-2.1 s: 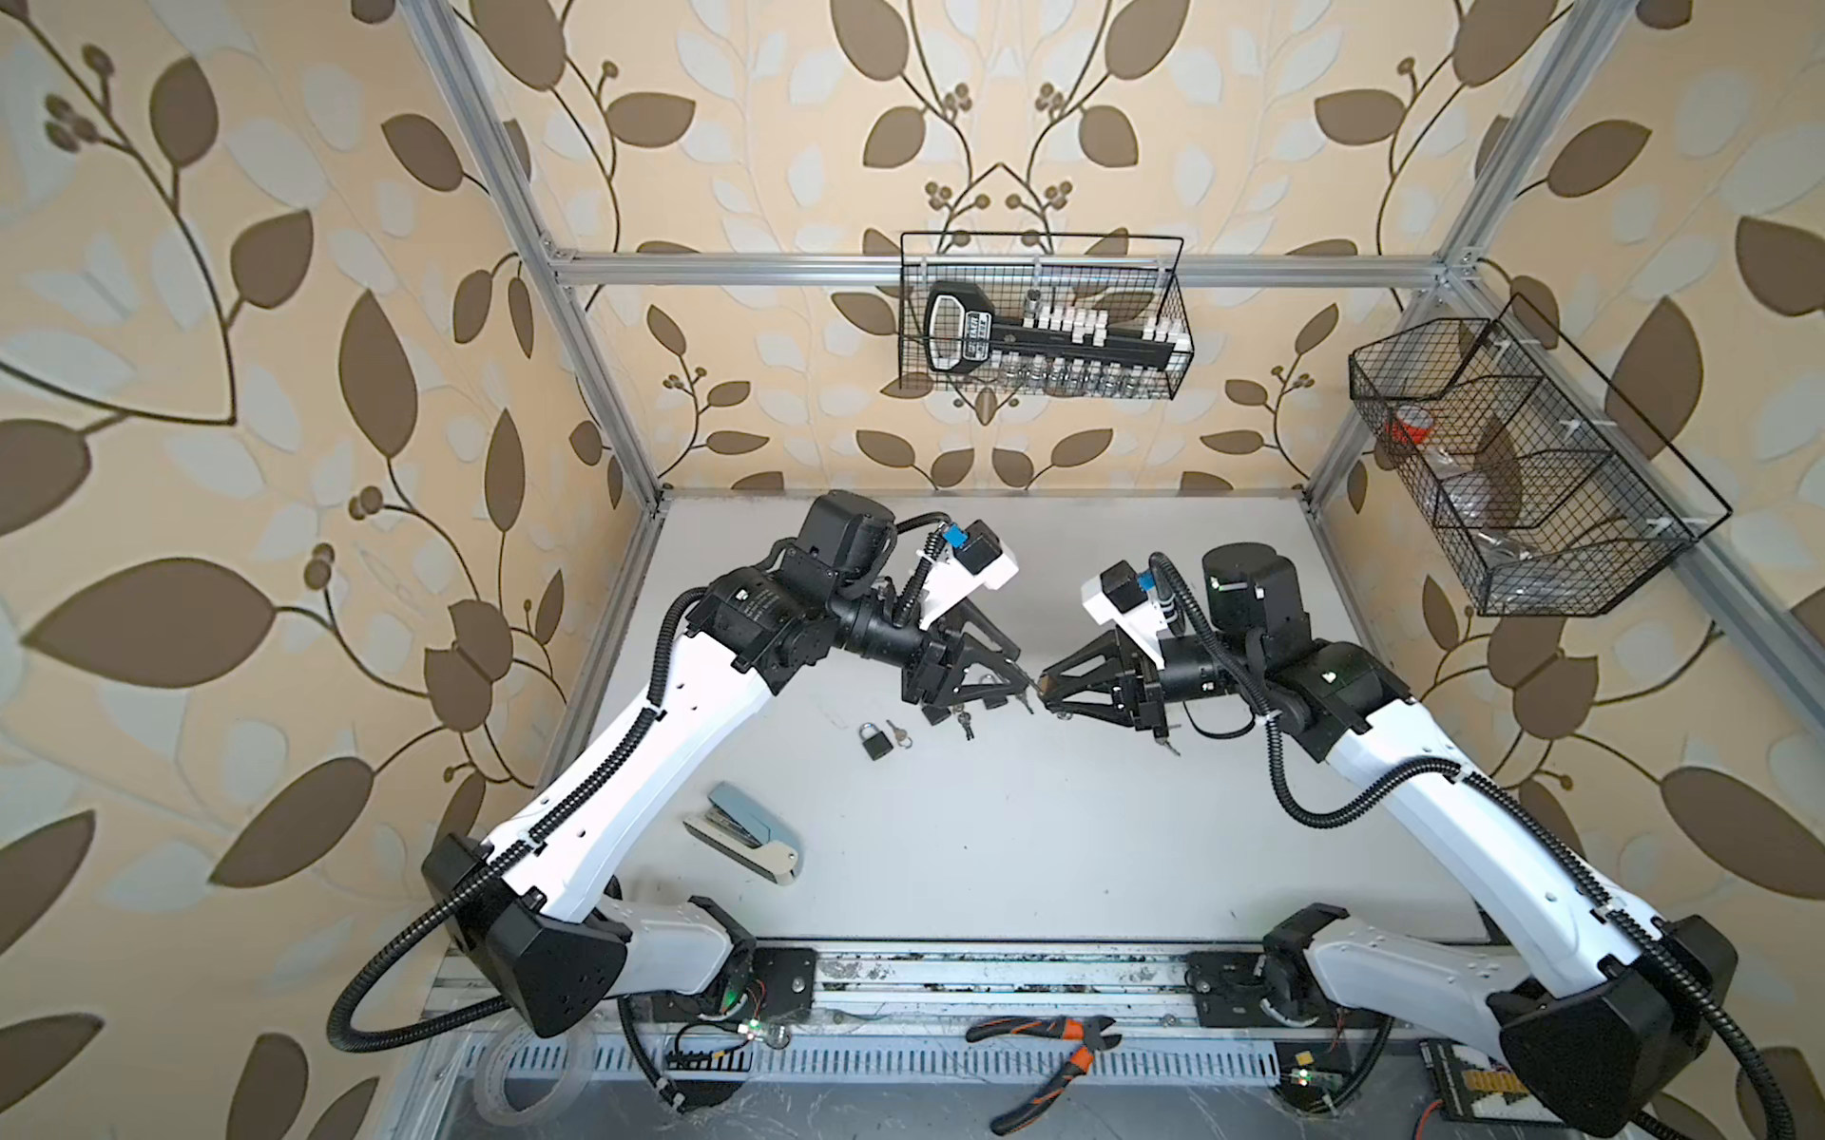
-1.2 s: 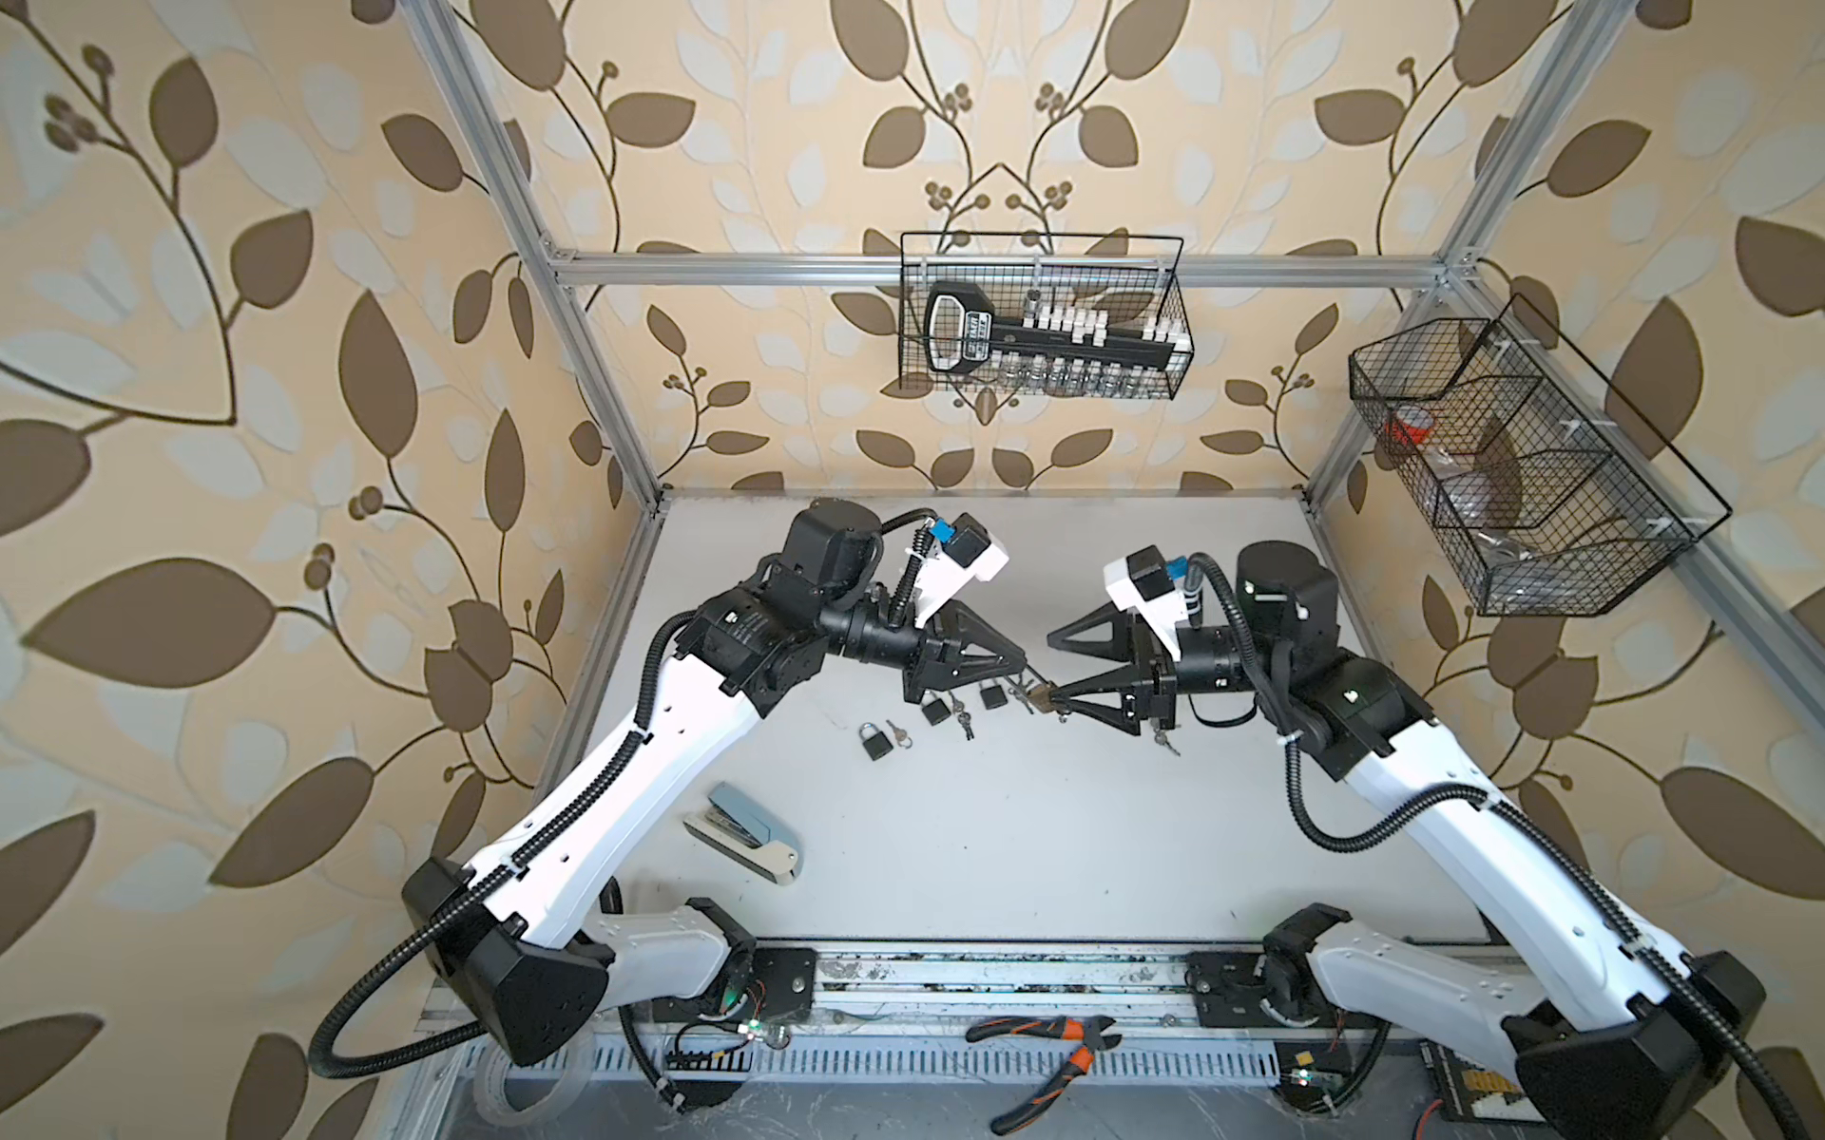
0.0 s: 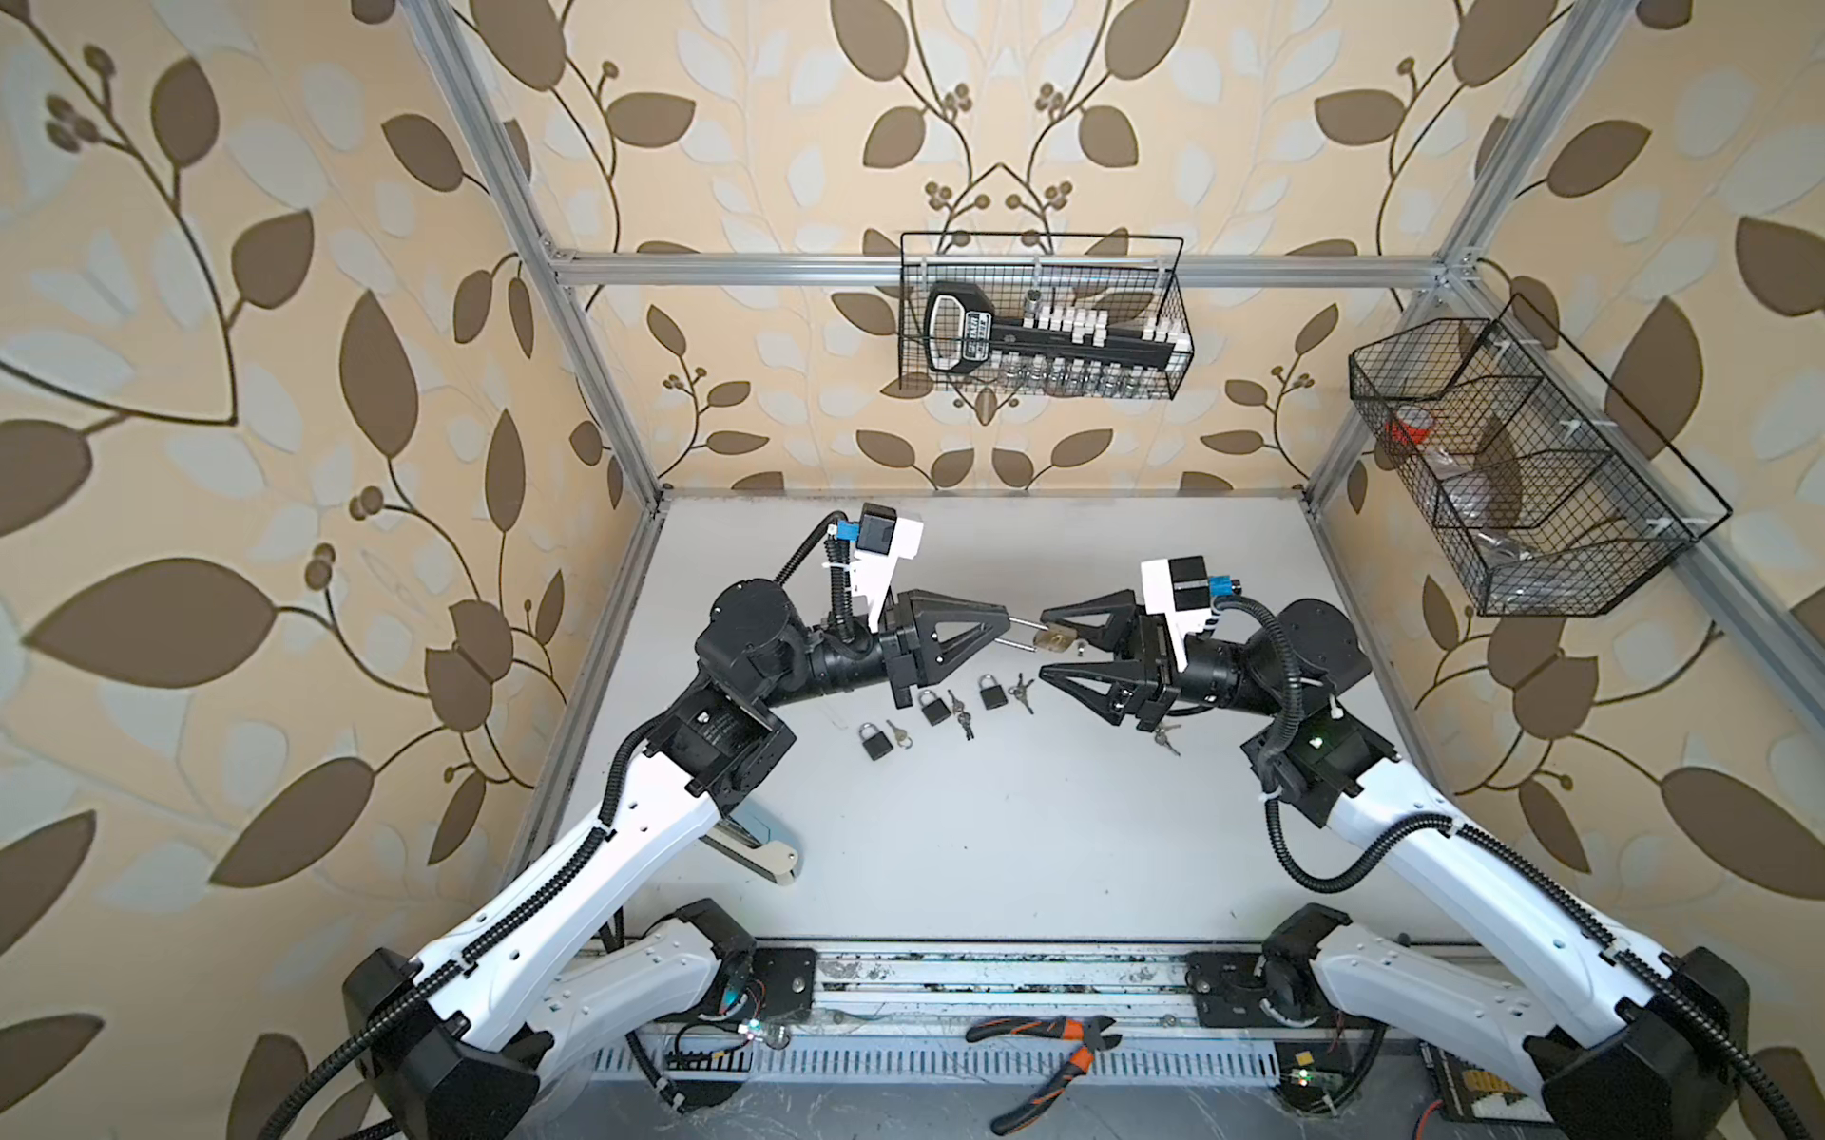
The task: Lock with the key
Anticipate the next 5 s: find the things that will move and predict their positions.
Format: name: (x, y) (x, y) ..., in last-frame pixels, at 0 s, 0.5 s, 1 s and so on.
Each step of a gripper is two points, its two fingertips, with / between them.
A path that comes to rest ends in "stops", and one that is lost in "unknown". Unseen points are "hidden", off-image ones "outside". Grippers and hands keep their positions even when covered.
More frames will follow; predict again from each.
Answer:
robot's left gripper: (1006, 616)/(1006, 618) (1007, 621)/(1008, 623) (1008, 623)/(1009, 624) (1007, 624)/(1008, 625) (1006, 624)/(1007, 625) (997, 620)/(1006, 632) (965, 610)/(986, 639) (1003, 653)/(1010, 671) stops
robot's right gripper: (1043, 667)/(1044, 618) (1049, 655)/(1053, 618) (1048, 652)/(1053, 620) (1051, 652)/(1056, 621) (1049, 647)/(1052, 626) (1046, 645)/(1047, 636) (1069, 636)/(1069, 628) (1076, 651)/(1074, 643) (1076, 653)/(1073, 644) (1069, 659)/(1066, 651) (1062, 663)/(1058, 656)

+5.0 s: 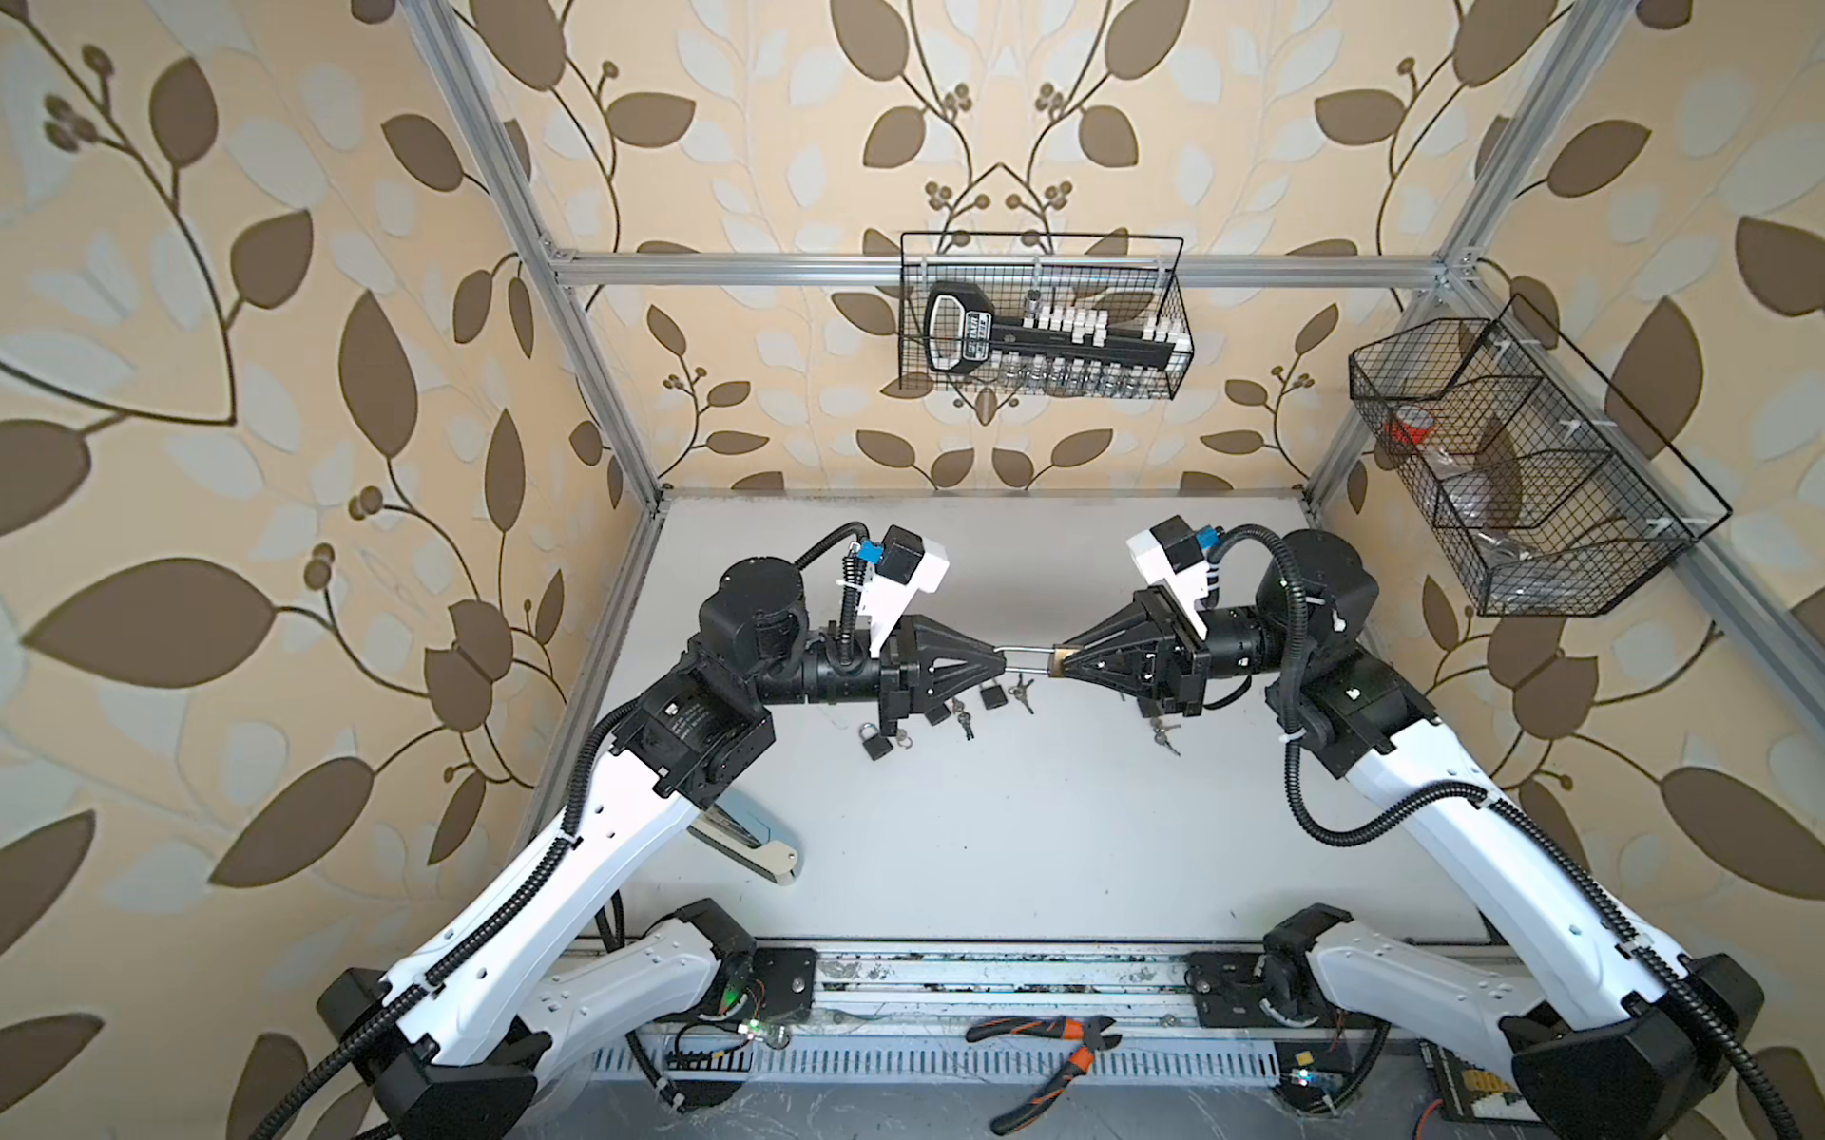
brass long-shackle padlock: (1032, 658) (1035, 653) (1044, 651) (1051, 667) (1048, 678) (1042, 676) (1035, 673) (1038, 675) (1032, 670) (958, 624) (948, 636)
small silver key: hidden hidden hidden hidden hidden hidden (1078, 675) (1081, 678) (1078, 673) (1121, 633) (1108, 665)
robot's left gripper: (1005, 663)/(1005, 665) (1016, 656)/(1016, 658) (961, 619)/(1001, 693) (1000, 639)/(1025, 689) (1032, 667)/(1033, 672) (1016, 668)/(1017, 670) (1010, 665)/(1011, 668) (1012, 669)/(1013, 671) (1003, 657)/(1004, 659) (936, 623)/(937, 624) (932, 629)/(934, 629)
robot's right gripper: (1062, 663)/(1058, 656) (1055, 658)/(1053, 649) (1076, 650)/(1076, 642) (1077, 674)/(1075, 665) (1071, 681)/(1068, 673) (1083, 683)/(1077, 649) (1086, 666)/(1084, 638) (1084, 668)/(1081, 646) (1084, 659)/(1083, 657) (1132, 631)/(1133, 630) (1122, 666)/(1123, 667)

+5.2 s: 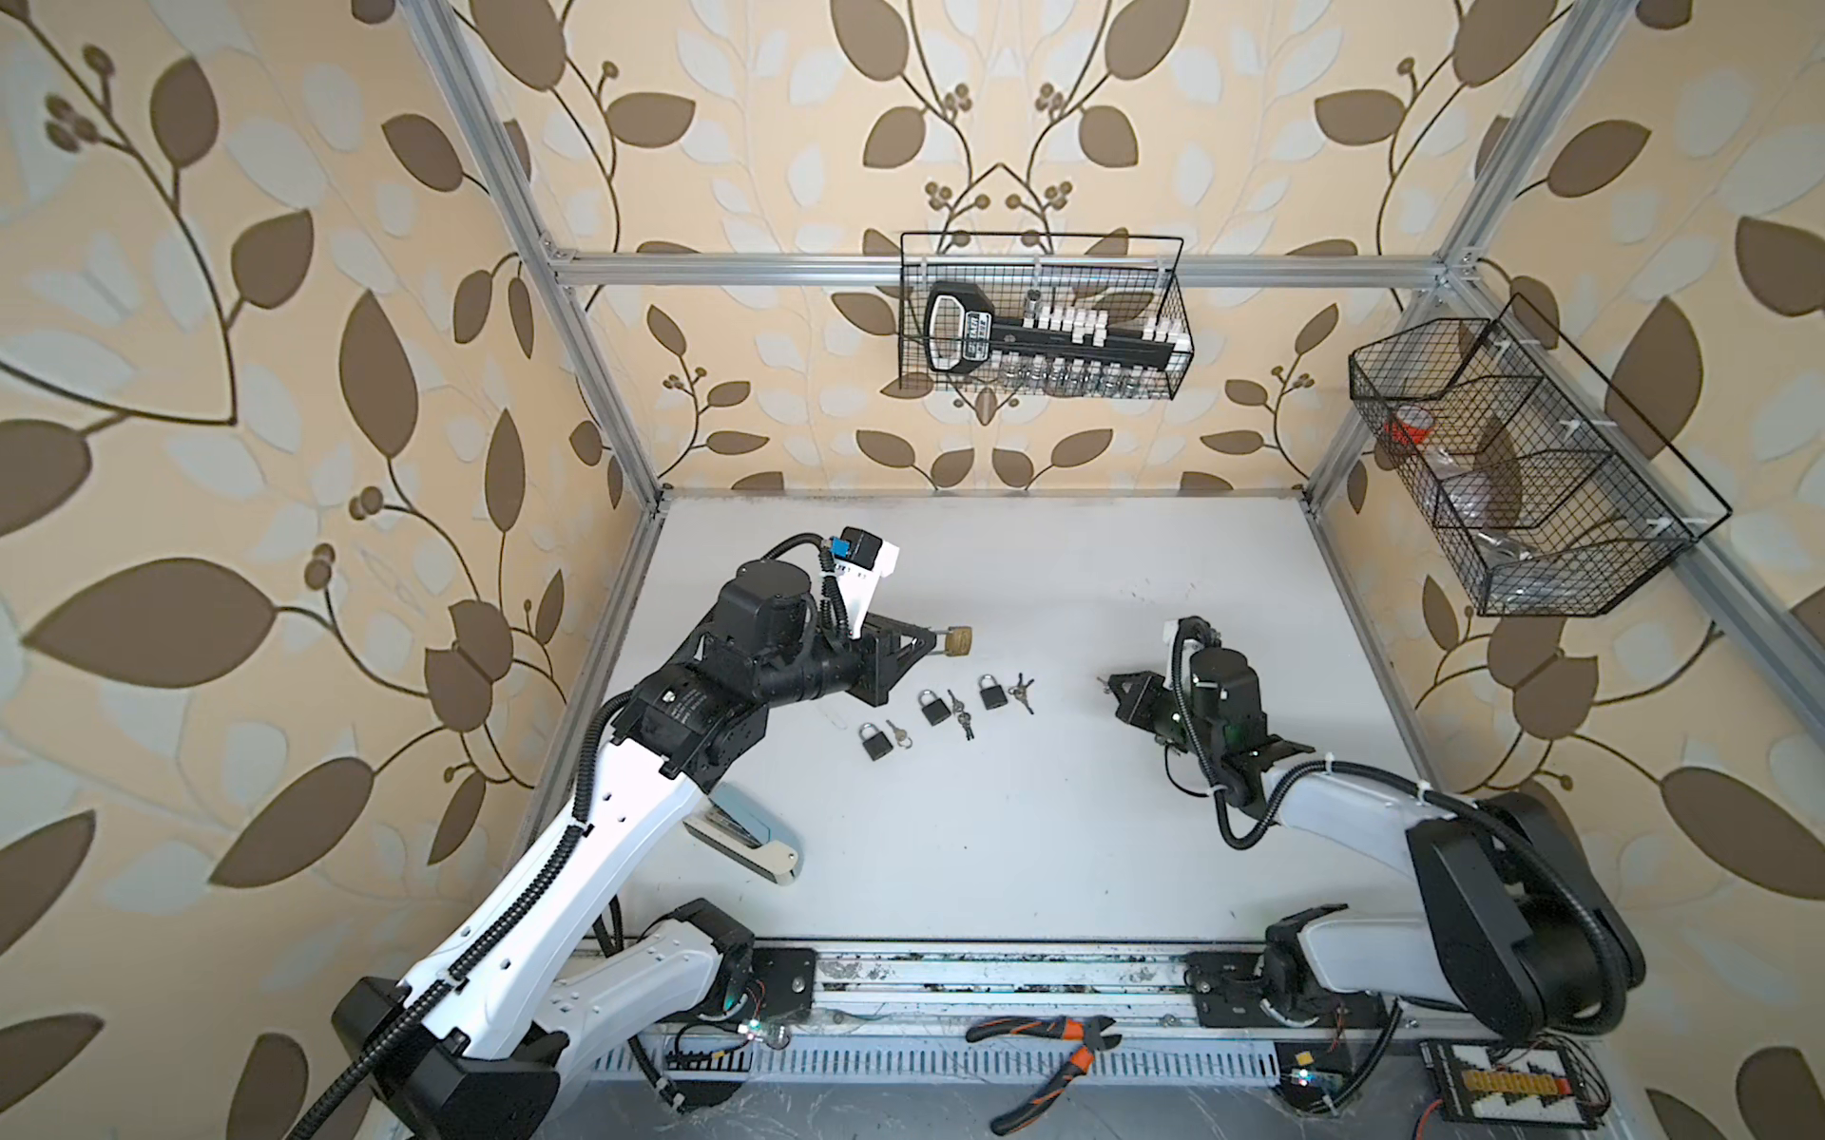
brass long-shackle padlock: (944, 641) (941, 652) (941, 653) (941, 653) (970, 653) (1004, 655) (1029, 658) (1036, 663) (1069, 628) (1094, 618) (1101, 639)
robot's left gripper: (932, 638)/(934, 639) (928, 649)/(929, 650) (928, 650)/(930, 650) (929, 651)/(931, 651) (956, 639)/(957, 639) (998, 637)/(1000, 637) (1015, 648)/(1016, 649) (1025, 653)/(1026, 654) (994, 622)/(1034, 645) (883, 627)/(950, 638) (865, 642)/(932, 646)
robot's right gripper: (1113, 679)/(1115, 680) (1112, 643)/(1113, 644) (1128, 638)/(1129, 639) (1131, 636)/(1145, 645) (1121, 578)/(1158, 575) (1041, 671)/(1081, 609) (1032, 690)/(1058, 634) (1035, 680)/(1048, 650) (1047, 660)/(1061, 639) (1109, 637)/(1126, 635) (1097, 656)/(1115, 654)

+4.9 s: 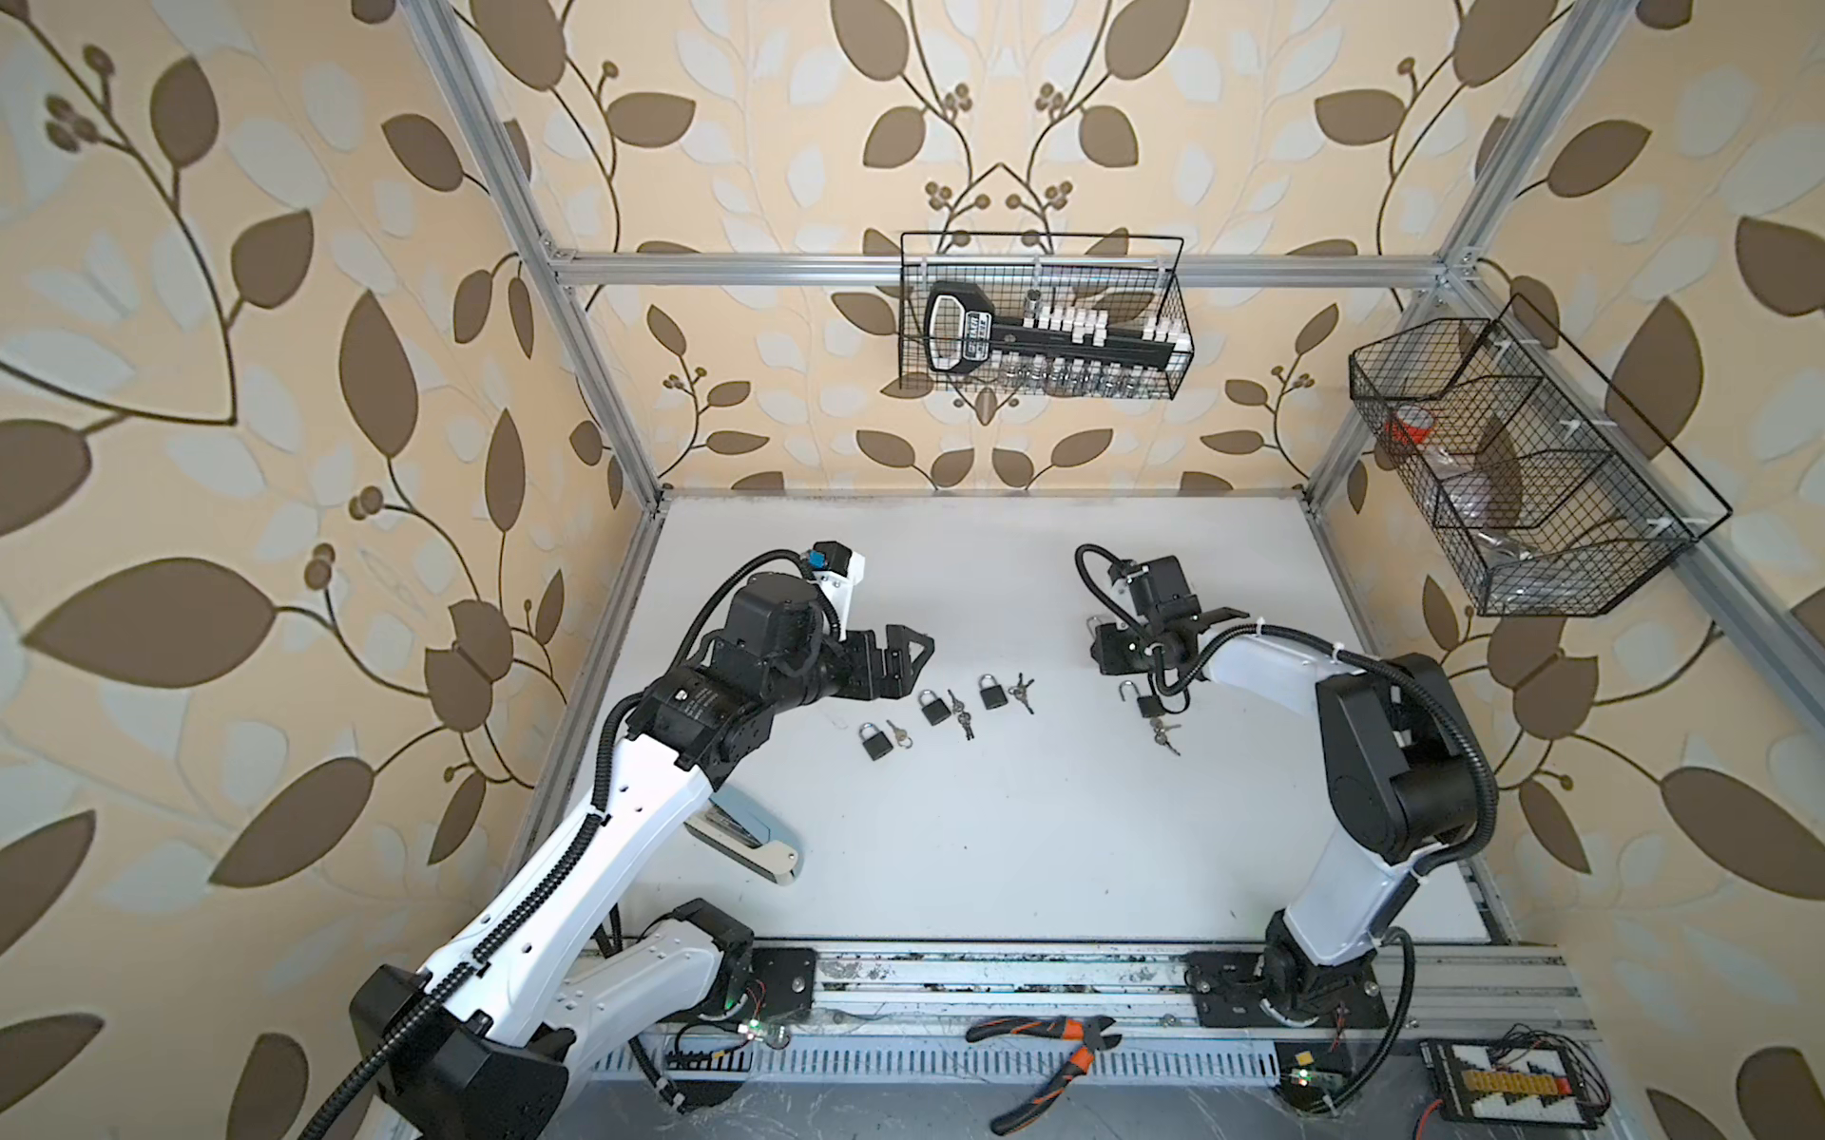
black padlock: (1144, 701) (1144, 701) (1144, 701) (1144, 701) (1144, 701) (1144, 701) (1144, 701) (1144, 695) (1115, 673) (1047, 666) (1022, 684)
keys on a ring: (1163, 735) (1163, 735) (1163, 735) (1163, 735) (1163, 735) (1163, 735) (1163, 735) (1160, 728) (1129, 708) (1067, 702) (1045, 711)
robot's left gripper: (865, 642)/(931, 646) (865, 647)/(931, 650) (865, 649)/(931, 652) (864, 649)/(930, 652) (884, 667)/(948, 675) (975, 717)/(1036, 733) (986, 706)/(1046, 722) (986, 706)/(1046, 721) (934, 660)/(995, 666) (951, 641)/(991, 659) (978, 667)/(1000, 678)
robot's right gripper: (1097, 651)/(1114, 650) (1100, 656)/(1117, 655) (1100, 656)/(1117, 654) (1098, 658)/(1124, 656) (1113, 645)/(1139, 644) (1146, 691)/(1172, 693) (1138, 701)/(1168, 703) (1141, 700)/(1163, 701) (1123, 645)/(1143, 643) (1028, 668)/(1041, 651) (1021, 684)/(1032, 663)

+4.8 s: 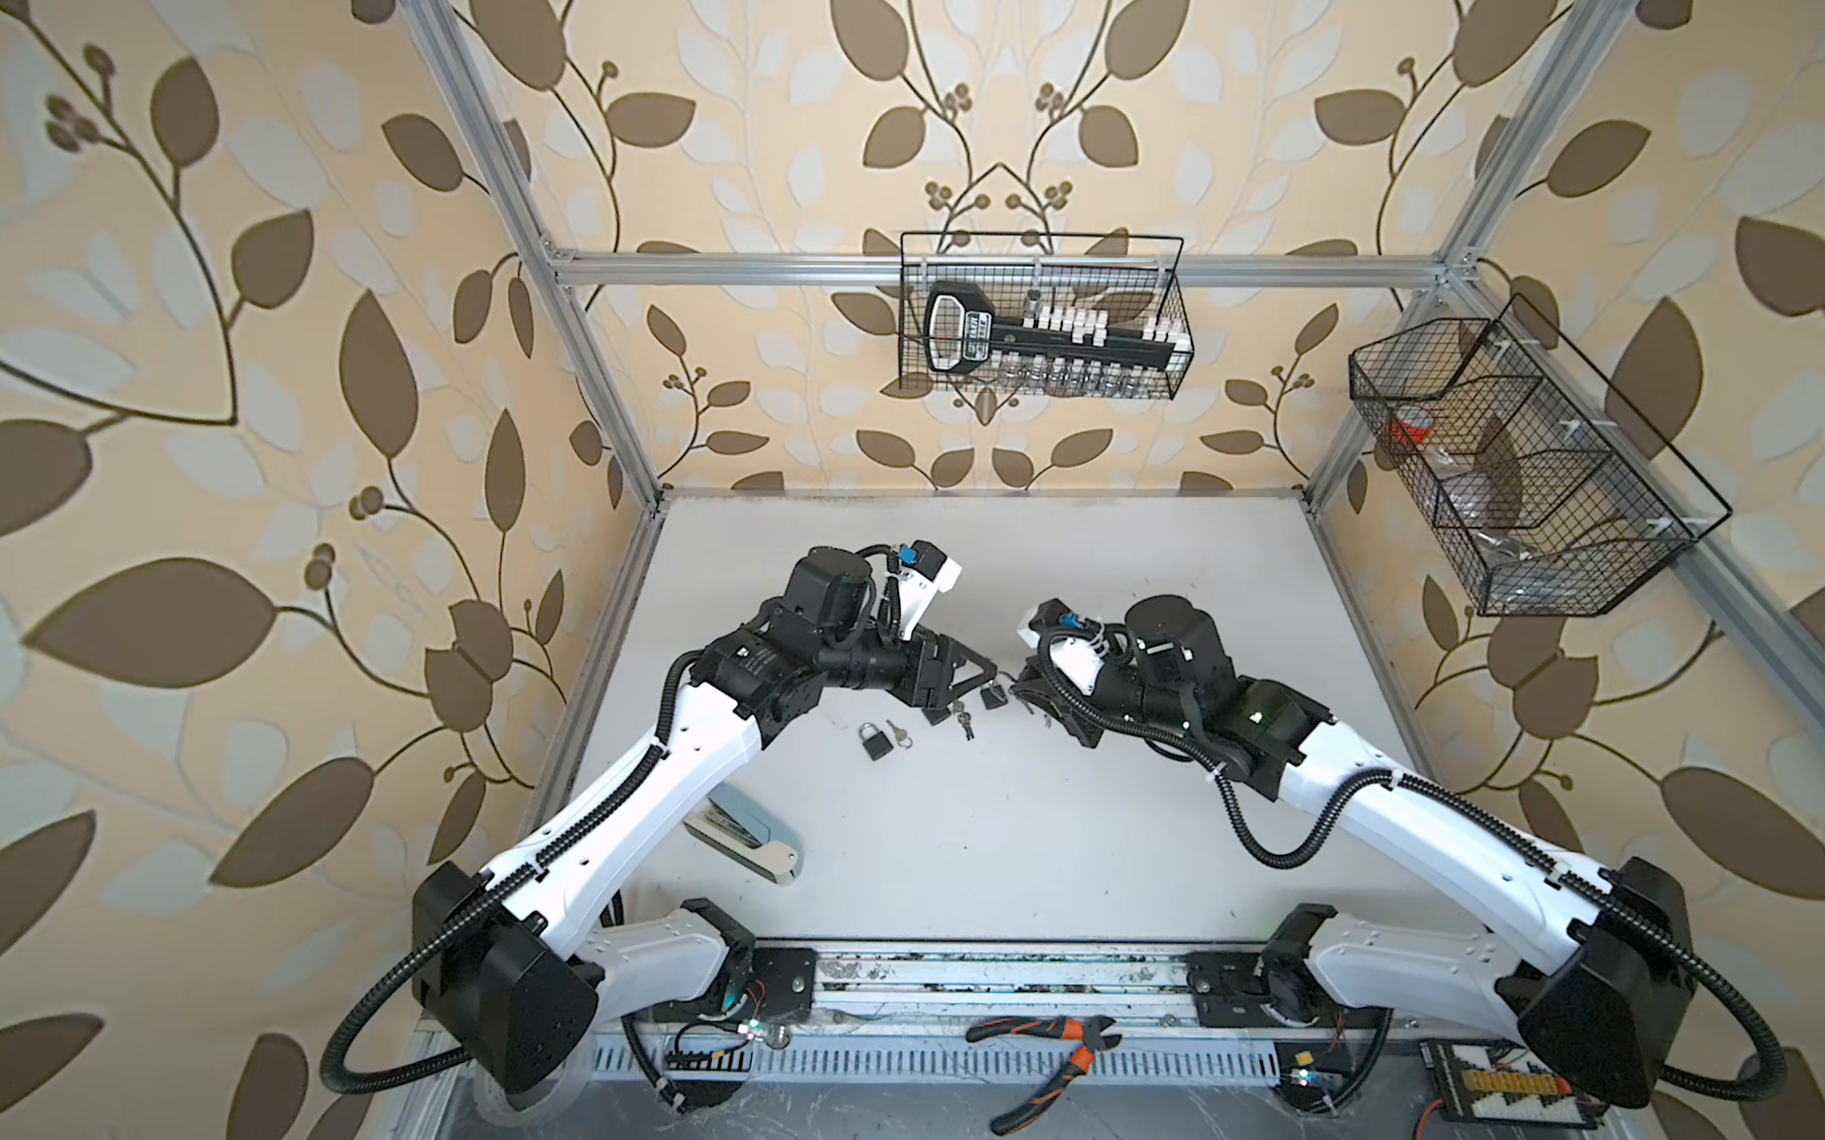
black padlock: (1021, 684) (1024, 684) (1024, 684) (1021, 686) (1016, 690) (1020, 685) (1029, 661) (1037, 637) stops
keys on a ring: (1044, 712) (1046, 710) (1046, 710) (1044, 711) (1041, 714) (1046, 708) (1056, 686) (1065, 664) stops
robot's left gripper: (967, 658)/(994, 671) (994, 678)/(1011, 688) (999, 686)/(1011, 693) (999, 684)/(1007, 689) (1000, 684)/(1007, 688) (1006, 685)/(1007, 685) (1002, 669)/(1003, 669) (1011, 625)/(1012, 626) stops
robot's right gripper: (1017, 687)/(1028, 667) (1020, 685)/(1031, 664) (1019, 687)/(1029, 665) (1017, 690)/(1027, 668) (1013, 695)/(1023, 673) (1016, 691)/(1026, 669) (1032, 662)/(1056, 623) (1051, 655)/(1070, 609) (1038, 647)/(1043, 623) stops

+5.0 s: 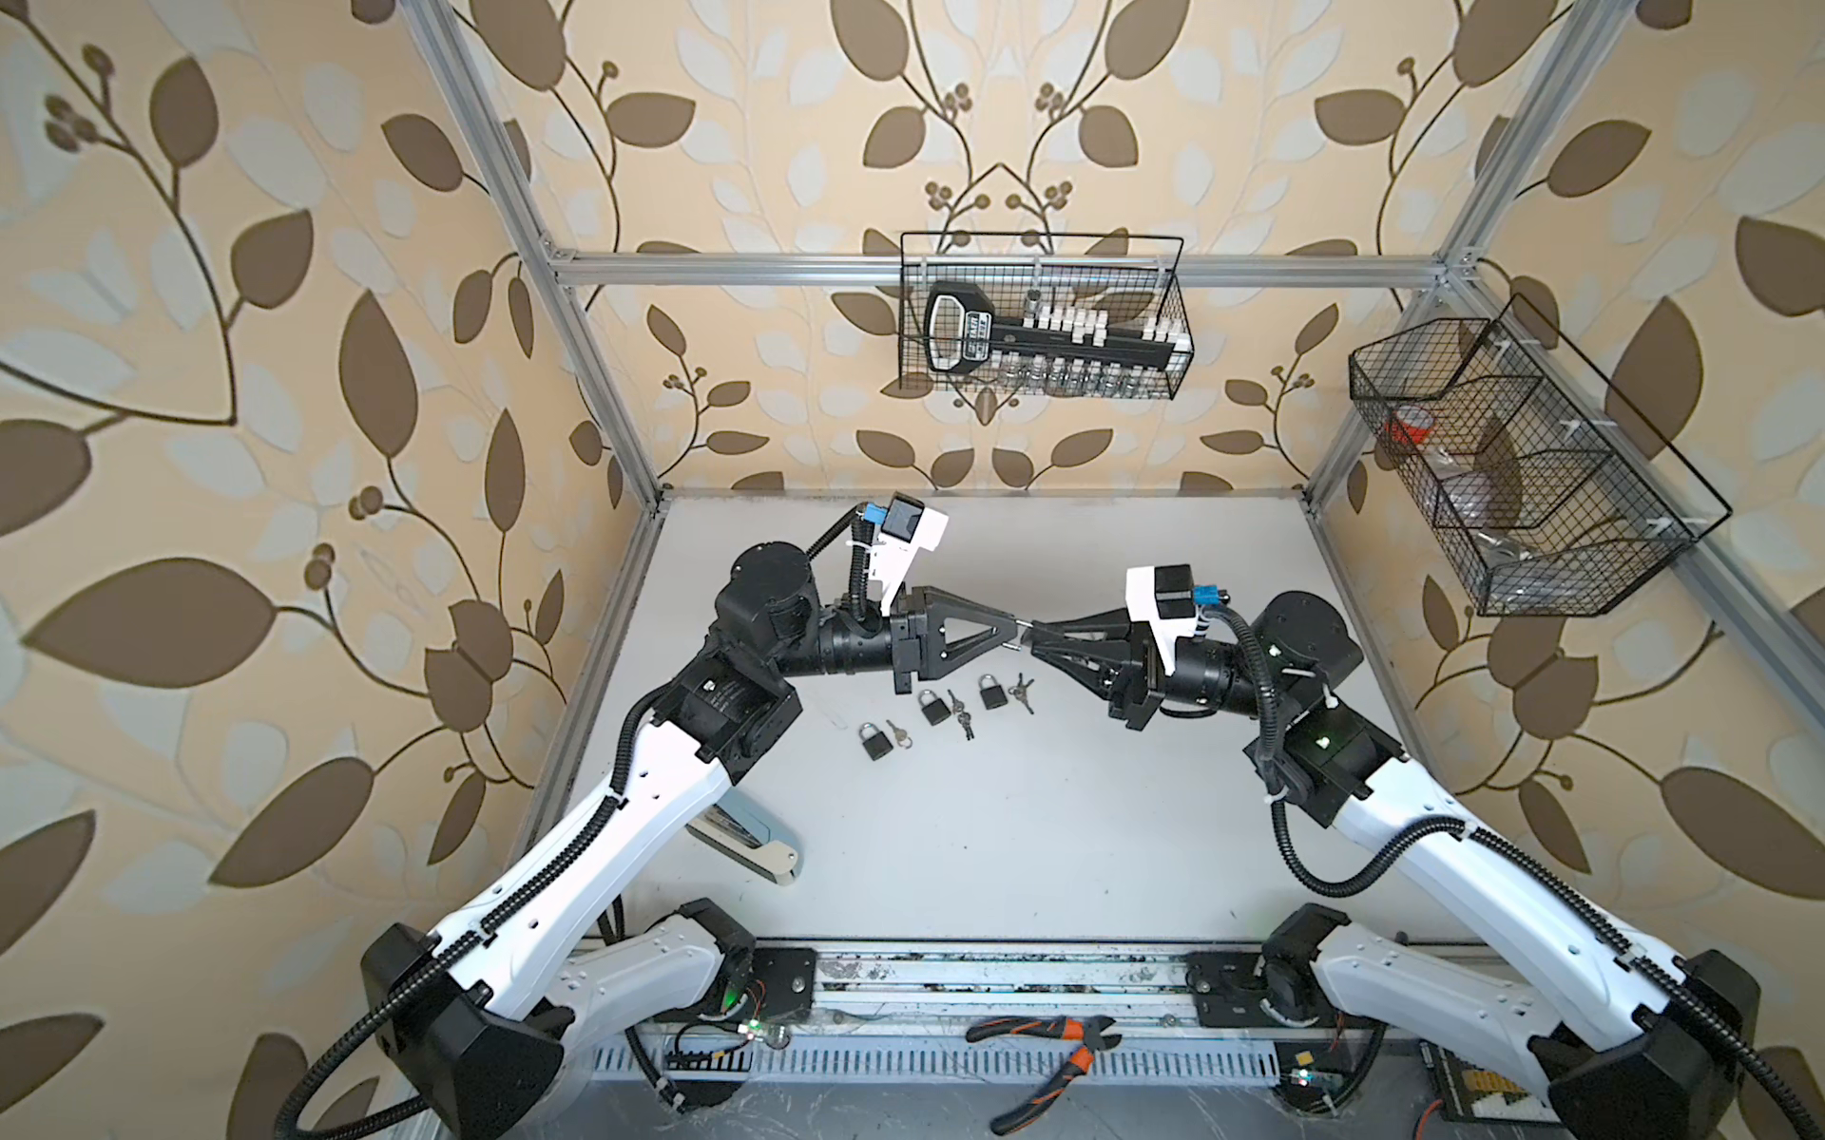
black padlock: (1038, 633) (1029, 647) (1035, 638) (1032, 638) (1032, 638) (1033, 665) (1054, 665) (1068, 620) stops
keys on a ring: (1064, 664) (1058, 675) (1061, 670) (1061, 670) (1061, 673) (1063, 676) (1078, 652) (1096, 612) (1106, 593) stops
robot's left gripper: (1012, 624)/(1013, 625) (1005, 636)/(1006, 638) (1006, 632)/(1007, 633) (1007, 630)/(1007, 631) (1007, 631)/(1007, 632) (982, 632)/(994, 650) (984, 632)/(1003, 661) (1029, 616)/(1042, 646) (1059, 631)/(1066, 652) (1059, 627)/(1064, 640) (1061, 632)/(1062, 634)
robot's right gripper: (1035, 644)/(1037, 633) (1029, 668)/(1028, 645) (1039, 656)/(1037, 622) (1035, 655)/(1033, 631) (1033, 651)/(1032, 637) (1026, 668)/(1024, 657) (1036, 626)/(1038, 618) (1075, 558)/(1075, 551) stops

